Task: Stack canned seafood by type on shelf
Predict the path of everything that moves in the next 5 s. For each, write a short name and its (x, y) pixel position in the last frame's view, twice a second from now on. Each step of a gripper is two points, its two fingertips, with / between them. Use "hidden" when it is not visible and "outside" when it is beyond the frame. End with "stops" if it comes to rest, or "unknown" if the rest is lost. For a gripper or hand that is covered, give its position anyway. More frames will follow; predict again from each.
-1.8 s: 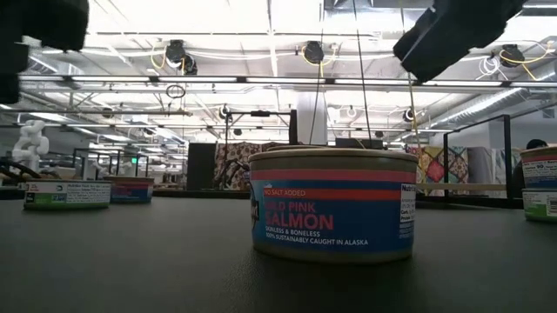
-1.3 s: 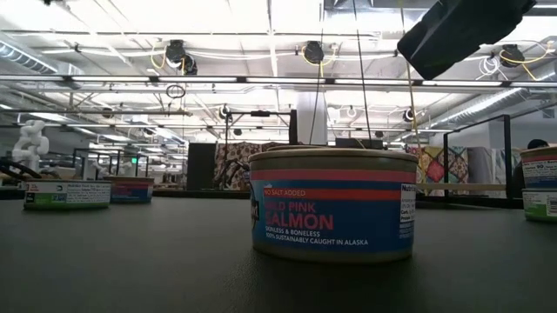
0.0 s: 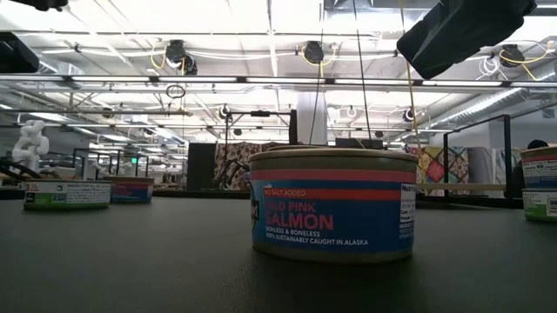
blue and pink salmon can: hidden hidden hidden hidden hidden hidden hidden (313, 69) (355, 86) (396, 103) (398, 123)
left gripper: outside outside outside outside outside outside outside (294, 64)/(290, 72) (336, 84)/(332, 90) (379, 104)/(373, 107) (381, 121)/(376, 123)
right gripper: (422, 77)/(426, 79) (418, 80)/(423, 83) (413, 83)/(419, 86) (413, 83)/(419, 86) (423, 90)/(427, 94) (427, 93)/(432, 98) (432, 97)/(437, 102) (436, 101)/(441, 106) (440, 97)/(445, 102) (444, 93)/(448, 98) (438, 90)/(442, 96)

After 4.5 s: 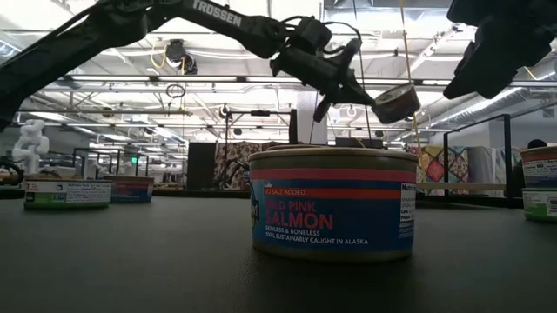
blue and pink salmon can: (396, 103) (398, 123) (398, 141) hidden hidden hidden hidden hidden hidden hidden hidden
left gripper: (379, 104)/(373, 107) (381, 121)/(376, 123) (380, 138)/(376, 141) (375, 151)/(370, 154) (370, 158)/(365, 161) (371, 158)/(364, 161) (367, 149)/(353, 153) (311, 104)/(302, 107) (255, 58)/(252, 62) (225, 41)/(223, 45) (224, 40)/(223, 43)
right gripper: (444, 93)/(448, 98) (438, 90)/(442, 96) (432, 94)/(436, 99) (428, 95)/(432, 100) (427, 93)/(431, 99) (426, 93)/(431, 99) (423, 97)/(427, 102) (407, 109)/(411, 113) (392, 121)/(396, 124) (386, 135)/(390, 139) (389, 156)/(394, 159)

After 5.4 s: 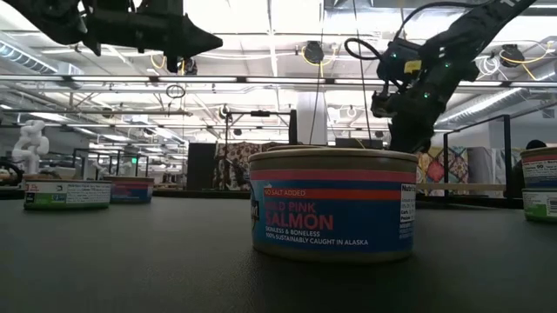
left gripper: (223, 42)/(221, 45) (223, 39)/(221, 43) (223, 37)/(222, 40) (224, 39)/(222, 43) (223, 45)/(221, 48) (216, 59)/(214, 63) (208, 73)/(206, 78) (222, 94)/(219, 99) (254, 128)/(251, 132) (264, 148)/(260, 152) (269, 151)/(262, 156)
right gripper: (389, 163)/(394, 165) (396, 164)/(402, 166) (404, 165)/(409, 167) (392, 160)/(397, 163) (381, 151)/(386, 155) (376, 126)/(381, 130) (370, 101)/(376, 106) (365, 83)/(370, 89) (347, 109)/(353, 115) (332, 125)/(341, 136) (325, 123)/(341, 143)

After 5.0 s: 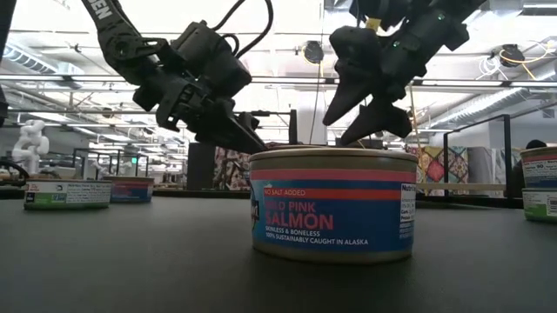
left gripper: (269, 151)/(262, 156) (267, 155)/(260, 160) (265, 159)/(259, 164) (264, 165)/(258, 171) (264, 168)/(259, 175) (267, 165)/(262, 172) (269, 163)/(263, 170) (268, 164)/(263, 171) (266, 166)/(261, 173) (265, 169)/(259, 176) (264, 155)/(260, 164)
right gripper: (325, 123)/(341, 143) (324, 130)/(341, 148) (324, 138)/(341, 153) (322, 137)/(339, 154) (319, 139)/(335, 156) (312, 148)/(332, 163) (312, 153)/(330, 165) (313, 153)/(328, 164) (312, 152)/(327, 163) (312, 151)/(326, 162) (317, 151)/(328, 161)

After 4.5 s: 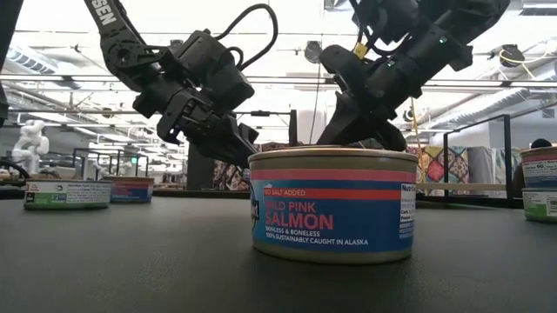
blue and pink salmon can: hidden hidden (317, 171) (317, 171) (317, 171) (317, 171) (317, 171) (319, 170) (314, 161) (312, 156) (327, 128)
left gripper: (265, 169)/(259, 176) (264, 155)/(260, 164) (269, 135)/(266, 147) (291, 105)/(288, 126) (303, 130)/(295, 149) (308, 137)/(298, 154) (311, 150)/(301, 160) (307, 150)/(299, 160) (300, 147)/(293, 157) (294, 144)/(289, 155) (308, 113)/(301, 125)
right gripper: (312, 151)/(326, 162) (317, 151)/(328, 161) (322, 151)/(331, 159) (323, 149)/(331, 156) (323, 149)/(331, 156) (323, 149)/(331, 156) (324, 149)/(332, 156) (326, 146)/(332, 155) (324, 134)/(332, 142) (326, 116)/(334, 127) (369, 101)/(380, 111)

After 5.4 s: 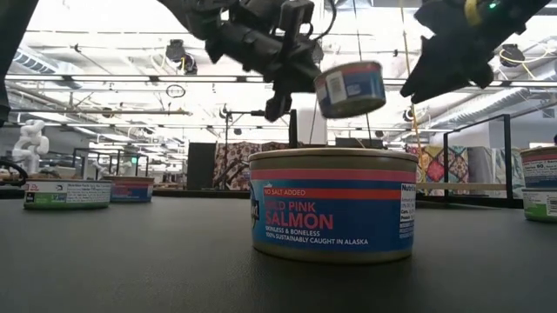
blue and pink salmon can: (350, 90) (351, 65) (367, 74) (376, 101) (374, 125) (372, 149) (372, 151) hidden hidden hidden hidden
left gripper: (327, 80)/(322, 90) (333, 58)/(328, 67) (352, 69)/(348, 75) (363, 95)/(360, 100) (362, 118)/(358, 122) (361, 140)/(357, 144) (363, 145)/(358, 149) (365, 147)/(357, 151) (362, 131)/(356, 136) (352, 75)/(349, 82) (313, 34)/(310, 38)
right gripper: (401, 94)/(413, 102) (409, 90)/(421, 98) (412, 88)/(425, 96) (412, 89)/(425, 97) (413, 90)/(426, 98) (414, 91)/(427, 99) (414, 91)/(427, 99) (413, 91)/(427, 99) (413, 91)/(427, 99) (413, 91)/(427, 99) (446, 102)/(455, 113)

